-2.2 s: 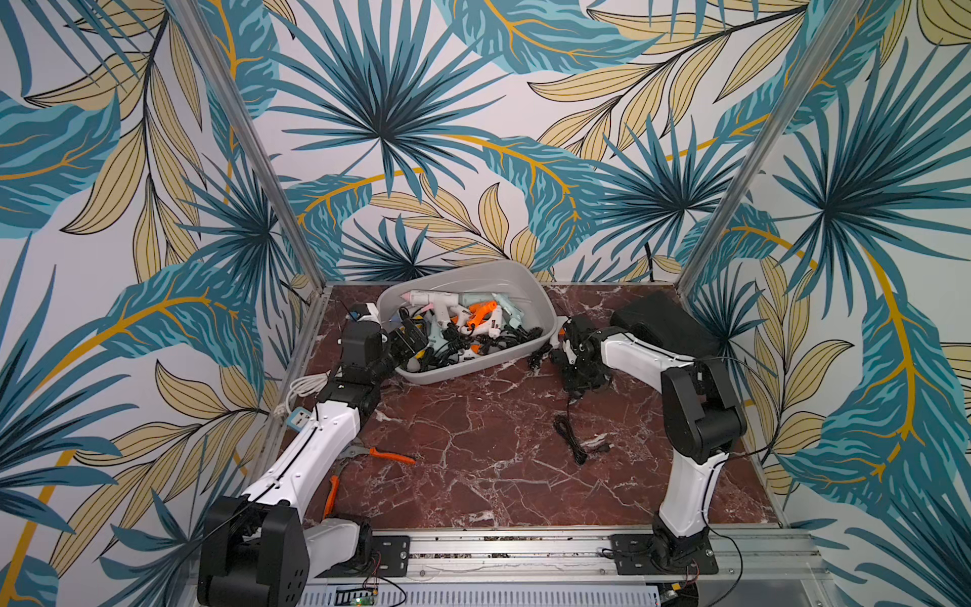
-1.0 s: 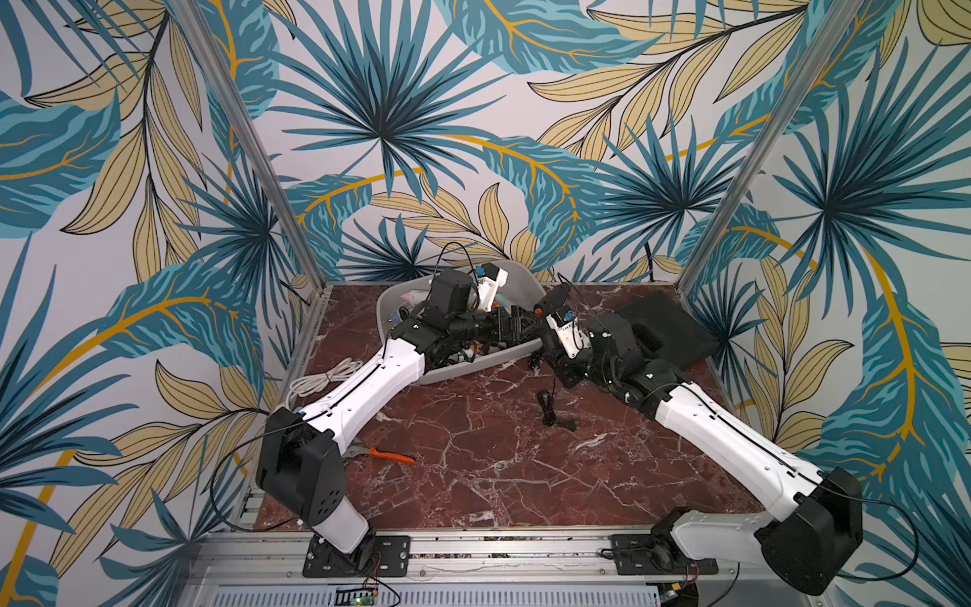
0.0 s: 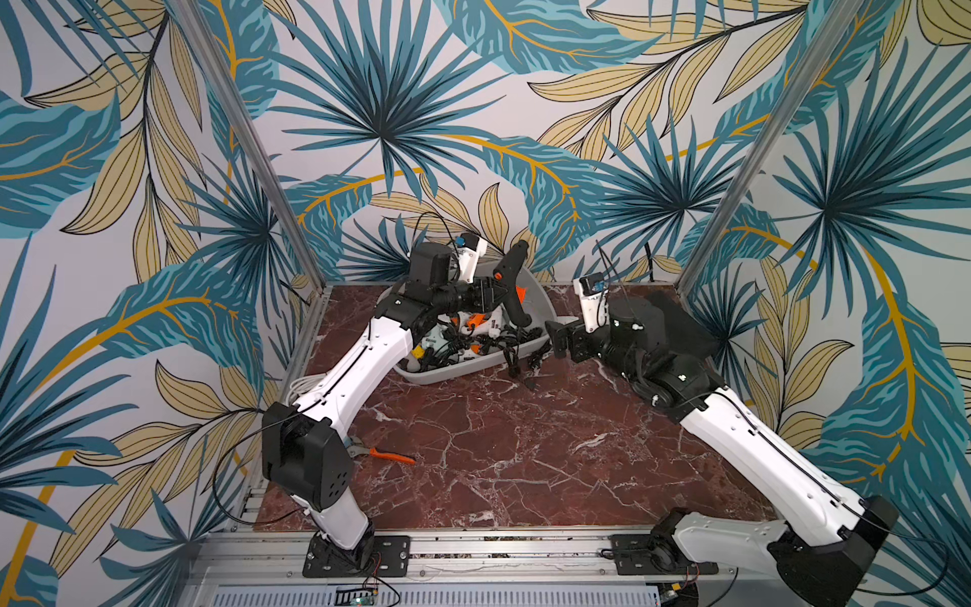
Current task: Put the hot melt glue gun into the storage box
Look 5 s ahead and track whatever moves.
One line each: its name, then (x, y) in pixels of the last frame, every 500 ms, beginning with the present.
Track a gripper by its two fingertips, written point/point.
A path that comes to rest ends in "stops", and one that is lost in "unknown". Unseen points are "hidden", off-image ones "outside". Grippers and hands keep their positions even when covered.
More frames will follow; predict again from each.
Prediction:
black hot melt glue gun: (511, 282) (473, 284) (435, 285) (448, 285) (477, 289) (483, 293) (481, 295) stops
robot's left gripper: (503, 289)/(513, 289) (447, 224)/(460, 225) (419, 255)/(432, 257) (440, 281)/(451, 287) (467, 281)/(476, 288) (479, 286)/(486, 295) (479, 287)/(494, 306) (472, 262)/(507, 282) (418, 303)/(458, 303) stops
robot's right gripper: (548, 323)/(590, 308) (588, 309)/(637, 311) (583, 315)/(631, 318) (583, 316)/(630, 321) (580, 319)/(627, 323) (575, 321)/(621, 325) (576, 322)/(621, 329) (586, 326)/(613, 339) (564, 337)/(582, 347) (555, 329)/(572, 339) (550, 333)/(568, 343)

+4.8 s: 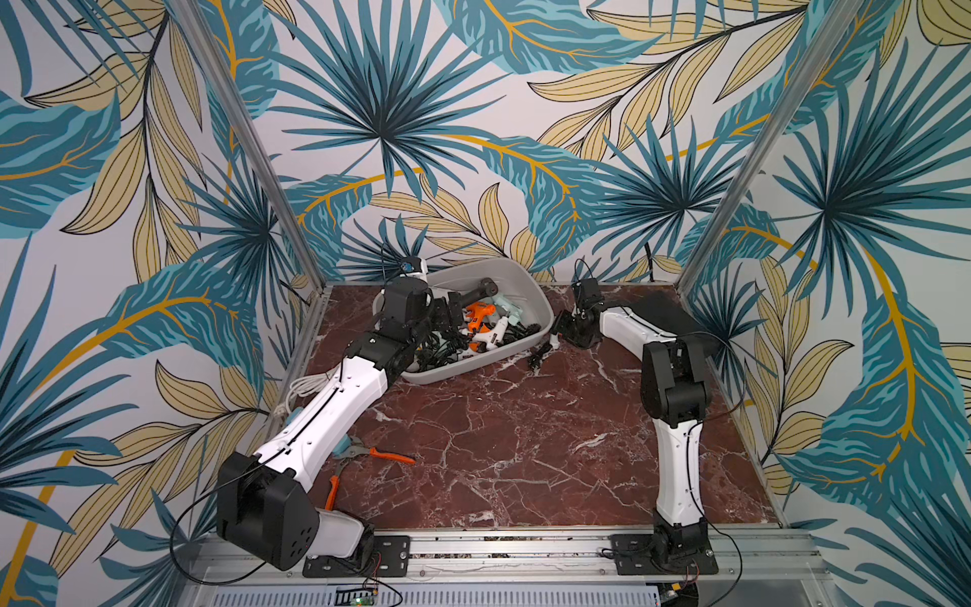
white hot melt glue gun: (563, 329) (570, 335) (577, 343) (586, 351) (561, 311) (540, 305) (529, 302) (497, 287) (464, 272) (423, 283) (431, 293)
robot's left gripper: (419, 301)/(459, 296) (421, 301)/(461, 296) (421, 301)/(461, 296) (431, 305)/(470, 301) (467, 298)/(501, 298) (509, 311)/(534, 313) (521, 316)/(535, 317) (524, 317)/(530, 317) (463, 278)/(472, 279) (413, 282)/(423, 283) (410, 306)/(419, 308)
robot's right gripper: (550, 330)/(568, 340) (559, 343)/(574, 349) (565, 352)/(581, 358) (574, 360)/(582, 362) (553, 337)/(561, 336) (530, 336)/(537, 331) (522, 338)/(529, 333) (518, 338)/(526, 332) (520, 331)/(552, 318) (545, 326)/(585, 325) (547, 330)/(587, 330)

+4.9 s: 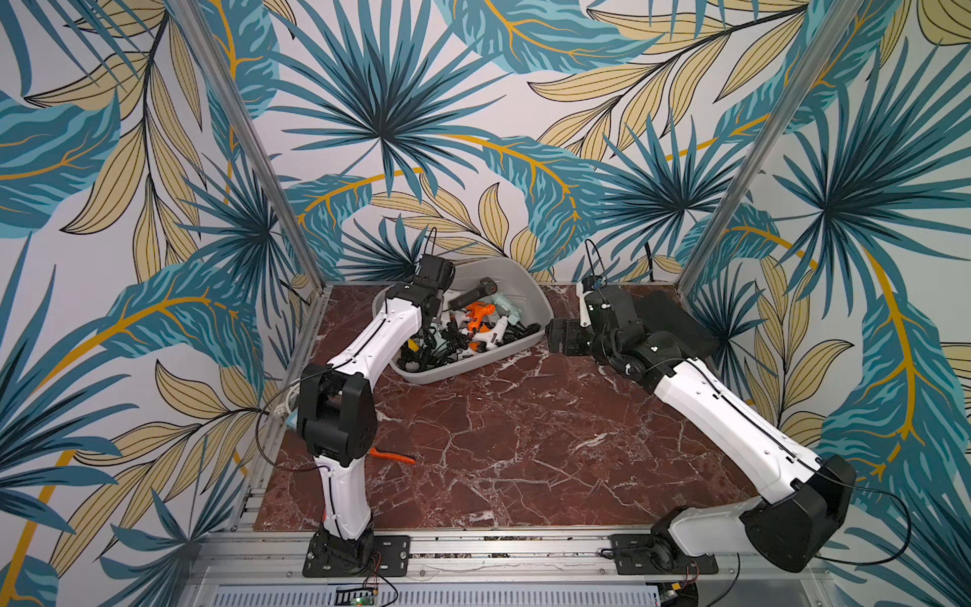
robot's left gripper: (410, 306)/(419, 308) (406, 316)/(414, 318) (418, 320)/(436, 323) (427, 327)/(446, 327) (426, 301)/(459, 298) (362, 329)/(405, 323) (329, 375)/(370, 362) (333, 382)/(371, 370) (352, 363)/(388, 359) (364, 360)/(400, 359) (353, 363)/(391, 359)
robot's right gripper: (547, 329)/(587, 329) (547, 330)/(587, 331) (546, 331)/(586, 332) (546, 331)/(585, 332) (566, 327)/(609, 331) (637, 365)/(687, 374) (662, 391)/(710, 407) (645, 377)/(688, 389) (628, 366)/(668, 375) (615, 358)/(653, 364) (615, 359)/(653, 365)

